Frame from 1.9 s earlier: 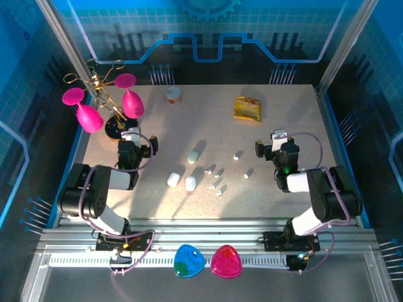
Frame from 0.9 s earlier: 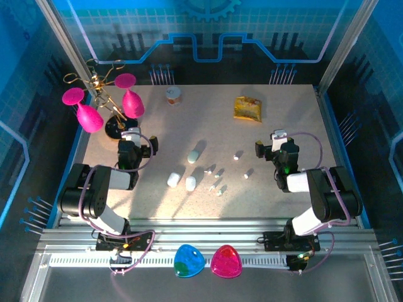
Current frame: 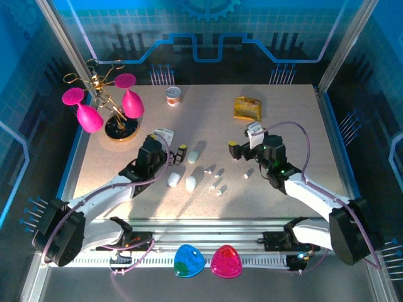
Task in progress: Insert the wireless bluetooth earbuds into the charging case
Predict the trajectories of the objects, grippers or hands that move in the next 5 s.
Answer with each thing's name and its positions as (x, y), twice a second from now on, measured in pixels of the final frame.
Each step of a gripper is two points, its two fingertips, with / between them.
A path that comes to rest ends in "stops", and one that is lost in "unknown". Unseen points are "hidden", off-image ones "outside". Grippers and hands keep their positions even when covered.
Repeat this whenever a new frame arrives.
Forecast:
mint green charging case: (193, 157) (193, 157) hidden hidden hidden hidden (191, 157) (206, 149) (211, 158) (211, 162) (210, 163)
robot's left gripper: (160, 137)/(182, 145) (159, 143)/(180, 148) (142, 145)/(164, 143) (142, 148)/(164, 147) (142, 148)/(164, 147) (142, 148)/(164, 147) (144, 147)/(166, 146) (183, 142)/(197, 155) (207, 154)/(208, 170) (210, 163)/(210, 174) (210, 163)/(210, 174)
robot's right gripper: (232, 141)/(252, 131) (204, 154)/(223, 146) (188, 163)/(205, 157) (186, 161)/(199, 157) (183, 159)/(193, 156) (186, 162)/(195, 158) (190, 163)/(196, 160) (207, 151)/(210, 146) (213, 168)/(214, 162) (212, 171)/(213, 165) (213, 171)/(213, 165)

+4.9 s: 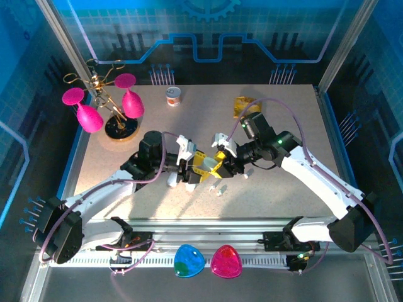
mint green charging case: (210, 163) (211, 163) (211, 164) (211, 163) (209, 158) (207, 155) stops
robot's left gripper: (210, 163)/(210, 174) (210, 165)/(210, 172) (211, 165)/(210, 172) (211, 168)/(210, 176) (210, 164)/(209, 171) (204, 155)/(205, 162) stops
robot's right gripper: (213, 171)/(213, 165) (213, 173)/(214, 166) (215, 172)/(216, 162) (218, 162)/(221, 150) (221, 167)/(227, 145) (240, 148)/(254, 146) (225, 178)/(234, 180) (220, 181)/(227, 182) (216, 178)/(222, 179) (218, 187)/(224, 189) (214, 188)/(219, 190)

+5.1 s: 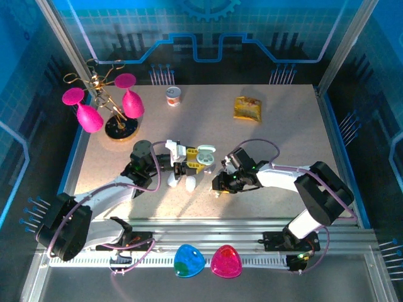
robot's right gripper: (213, 189)/(219, 190) (212, 192)/(218, 193) (212, 196)/(217, 197) (212, 197)/(215, 197) (213, 197)/(214, 197) (230, 182)/(232, 182) (246, 170)/(247, 170) (250, 168)/(251, 168) stops

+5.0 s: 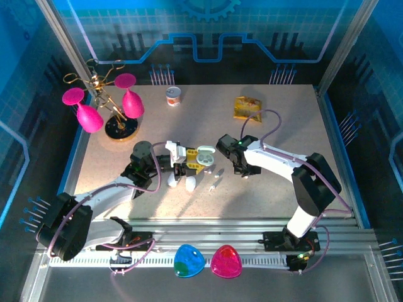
mint green charging case: (205, 156) (205, 156) (205, 156) (205, 156) (206, 156) (207, 154) (207, 152) (207, 148) (207, 143) hidden hidden
robot's left gripper: (203, 157)/(204, 164) (203, 157)/(204, 164) (204, 157)/(204, 164) (204, 157)/(204, 164) (204, 157)/(204, 164) (205, 155)/(206, 162) (205, 154)/(206, 161) (204, 150)/(207, 156) (206, 144)/(209, 150) (209, 147)/(212, 153) (210, 147)/(212, 153)
robot's right gripper: (252, 169)/(252, 169) (252, 170)/(252, 170) (253, 177)/(253, 177) (250, 177)/(253, 177) (251, 177)/(252, 177) (251, 167)/(251, 167) (251, 158)/(251, 158) (241, 155)/(241, 155) (230, 154)/(230, 154) (216, 145)/(216, 145) (212, 146)/(212, 146)

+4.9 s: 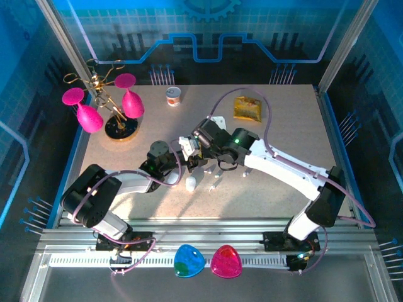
robot's right gripper: (212, 146)/(212, 146) (210, 146)/(210, 146) (208, 146)/(212, 146) (211, 145)/(220, 144) (214, 145)/(214, 145) (211, 146)/(214, 145) (209, 146)/(214, 145) (211, 146)/(211, 146) (214, 142)/(215, 142) (219, 144)/(220, 144) (219, 145)/(220, 145)

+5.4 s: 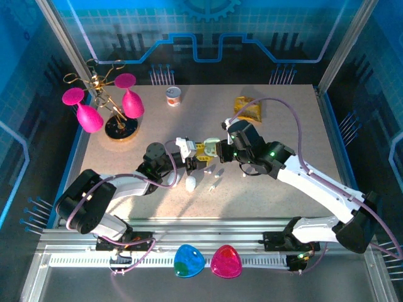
mint green charging case: (212, 147) (212, 147) (211, 146) (203, 145) (200, 146) (199, 148) (199, 148) (199, 150) stops
mint green earbud: (215, 150) (215, 149) (214, 148) (207, 147) (203, 148) (202, 149) (202, 150) hidden hidden hidden hidden
robot's left gripper: (210, 149)/(212, 156) (210, 149)/(212, 156) (209, 148)/(211, 155) (200, 145)/(202, 152) (197, 148)/(200, 155) stops
robot's right gripper: (219, 146)/(220, 146) (216, 146)/(220, 146) (218, 146)/(223, 144) (231, 150)/(239, 150) (218, 167)/(225, 167) (209, 170)/(216, 170) (211, 174)/(218, 174) (213, 175)/(220, 173) (211, 177)/(216, 175) (215, 178)/(217, 177) (216, 177)/(226, 172)

